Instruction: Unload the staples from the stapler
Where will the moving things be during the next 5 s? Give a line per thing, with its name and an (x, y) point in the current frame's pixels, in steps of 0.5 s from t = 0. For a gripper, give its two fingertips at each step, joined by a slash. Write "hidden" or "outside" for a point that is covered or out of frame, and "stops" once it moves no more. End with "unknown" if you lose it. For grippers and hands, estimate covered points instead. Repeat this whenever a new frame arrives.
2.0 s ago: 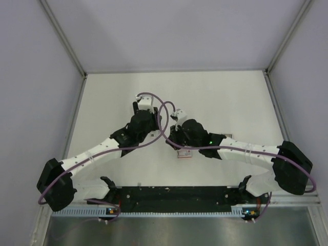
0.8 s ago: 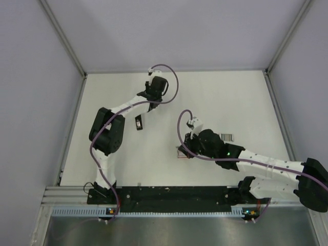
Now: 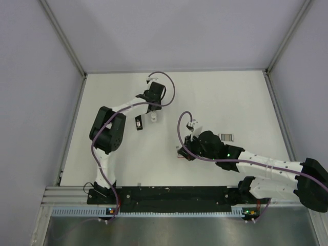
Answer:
robot's left gripper: (151, 107)/(157, 106) (148, 109)/(156, 109) (139, 99)/(148, 98) (124, 117)/(138, 116) (124, 128)/(137, 128) (125, 134)/(137, 135) stops
robot's right gripper: (178, 151)/(178, 151) (177, 155)/(182, 151) (171, 163)/(176, 156) (157, 180)/(159, 169) (146, 193)/(145, 180) (138, 191)/(137, 179) (136, 189)/(135, 178) (136, 189)/(136, 179) (137, 188)/(137, 179) stops

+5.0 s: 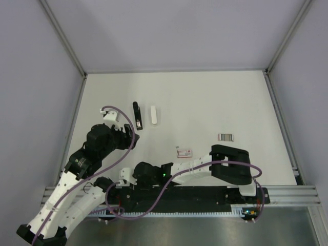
robot's left gripper: (126, 134)/(138, 136) (126, 134)/(138, 136) (126, 134)/(138, 136) (126, 134)/(138, 136) (126, 134)/(138, 136) (127, 136)/(139, 137) (129, 137)/(141, 138) (130, 137)/(142, 139) stops
robot's right gripper: (138, 185)/(138, 181) (139, 184)/(139, 182) (139, 184)/(140, 182) (144, 176)/(144, 175) (161, 149)/(162, 148) (205, 129)/(206, 129) (223, 128)/(225, 128) (229, 132)/(230, 132) (228, 135)/(230, 135) (227, 137)/(228, 137) (226, 137)/(229, 137)

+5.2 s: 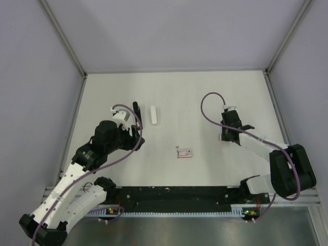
robot's right gripper: (226, 137)/(229, 137) (223, 134)/(228, 134) (193, 133)/(199, 131) (175, 142)/(181, 140) (174, 149)/(181, 146) (174, 148)/(179, 146) (176, 147)/(178, 146) (183, 140)/(184, 140) (216, 128)/(217, 128) (226, 129)/(228, 129) (227, 132)/(229, 132)

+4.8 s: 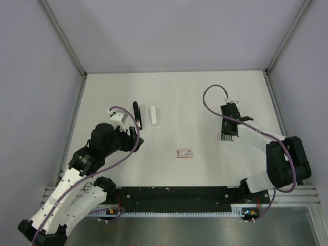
robot's left gripper: (131, 138)/(143, 140) (132, 138)/(143, 140) (132, 138)/(143, 140) (132, 138)/(143, 140) (132, 138)/(143, 140) (132, 138)/(143, 140) (132, 138)/(143, 140) (134, 138)/(145, 141) (146, 142)/(156, 144) (158, 146)/(168, 148) (161, 148)/(170, 150)
robot's right gripper: (227, 132)/(228, 132) (227, 132)/(228, 133) (226, 134)/(228, 134) (227, 134)/(228, 134) (227, 134)/(228, 134) (227, 134)/(228, 134) (226, 134)/(229, 134) (225, 133)/(229, 134) (218, 133)/(223, 134) (235, 136)/(241, 138) (238, 135)/(243, 137)

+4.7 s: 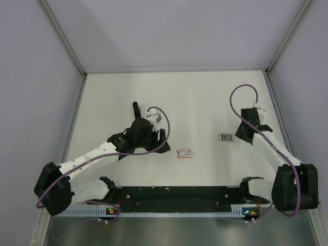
inner tray of staples: (226, 137) (226, 137) (226, 137) (226, 137) (226, 137) (223, 138) (211, 144) (204, 149) (201, 151) (199, 151) (199, 153)
robot's left gripper: (161, 147)/(170, 148) (162, 148)/(171, 150) (162, 148)/(171, 150) (162, 149)/(170, 150) (161, 149)/(170, 151) (162, 150)/(171, 152) (164, 151)/(172, 153) (167, 156)/(175, 158) (173, 154)/(177, 155) (174, 153)/(176, 153) (176, 153)/(177, 153)
robot's right gripper: (240, 135)/(245, 137) (236, 134)/(240, 136) (234, 135)/(238, 137) (232, 137)/(235, 138) (233, 138)/(233, 138) (230, 138)/(230, 139) (218, 143)/(218, 144) (210, 147)/(210, 147) (207, 150)/(207, 150) stops

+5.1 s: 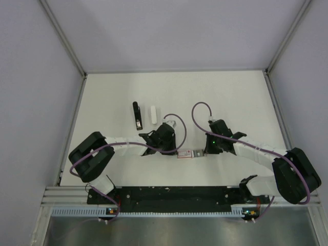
inner tray of staples: (199, 153) (199, 153) (199, 152) (198, 153) (198, 155) (197, 156) (197, 156) (195, 154) (193, 153) (191, 156) (191, 158)
robot's right gripper: (205, 152)/(205, 152) (205, 152)/(206, 152) (205, 151)/(205, 151) (204, 151)/(204, 151) (205, 154)/(205, 154) (203, 155)/(203, 155) (203, 154)/(203, 154) (201, 154)/(201, 154) (198, 151)/(198, 151) (196, 155)/(196, 155) (196, 158)/(196, 158)

